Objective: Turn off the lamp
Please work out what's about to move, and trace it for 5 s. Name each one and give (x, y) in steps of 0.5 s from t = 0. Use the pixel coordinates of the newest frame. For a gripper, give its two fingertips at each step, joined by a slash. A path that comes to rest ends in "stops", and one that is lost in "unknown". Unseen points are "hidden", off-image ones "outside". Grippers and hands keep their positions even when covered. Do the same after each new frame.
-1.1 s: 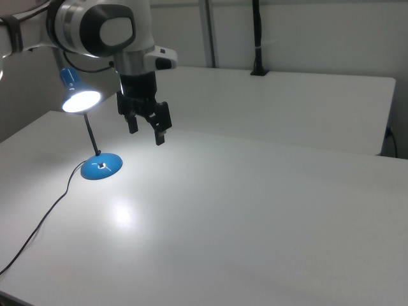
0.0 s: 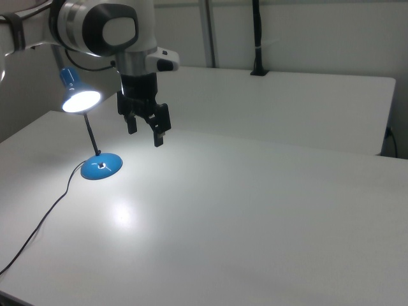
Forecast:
gripper: (159, 145)/(135, 134) (156, 149)/(137, 141) (132, 147)/(131, 147) (119, 156)/(119, 156) (105, 160)/(105, 160) (106, 171)/(106, 171) (106, 167)/(105, 167) stops

